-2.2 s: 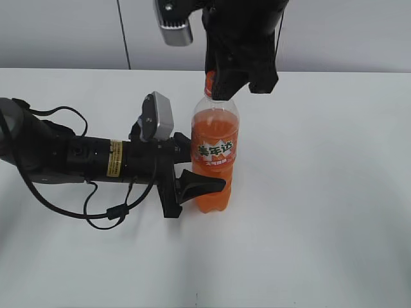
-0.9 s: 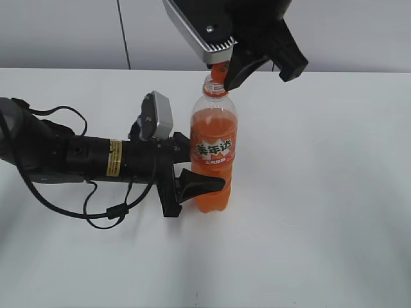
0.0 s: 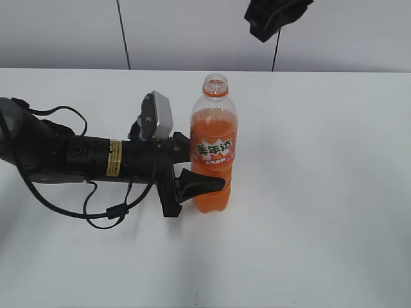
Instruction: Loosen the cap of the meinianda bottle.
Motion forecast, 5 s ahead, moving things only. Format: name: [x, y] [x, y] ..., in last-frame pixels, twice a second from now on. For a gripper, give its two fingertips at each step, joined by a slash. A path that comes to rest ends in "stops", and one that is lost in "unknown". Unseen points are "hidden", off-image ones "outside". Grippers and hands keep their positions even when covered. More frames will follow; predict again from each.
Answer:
orange bottle cap: [272, 26] [311, 18] [376, 72] [359, 147] [340, 173] [334, 180] [329, 179] [325, 179] stops
robot's left gripper: [218, 161]/[223, 181] [218, 161]/[223, 182] [218, 161]/[223, 182] [218, 161]/[223, 181] [218, 161]/[223, 181] [218, 161]/[223, 181] [218, 161]/[223, 181] [218, 161]/[223, 182] [217, 162]/[223, 193] [180, 171]/[180, 201] [119, 117]/[130, 144]
robot's right gripper: [261, 36]/[274, 20] [306, 20]/[324, 13] [374, 73]/[392, 69] [348, 155]/[364, 153] [330, 179]/[346, 178] [326, 186]/[341, 186] [318, 188]/[349, 186] [322, 173]/[354, 171] [328, 142]/[362, 140] [339, 111]/[375, 109] [356, 81]/[394, 74]

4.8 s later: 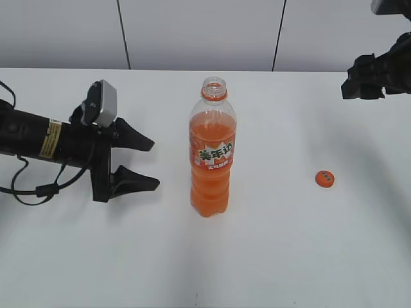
robot's left gripper: [151, 149]/[154, 176] [35, 77]/[59, 98] outside/[0, 108] outside outside outside stops
robot's right gripper: [349, 95]/[386, 90] [369, 47]/[408, 36] [398, 13]/outside outside outside outside stops

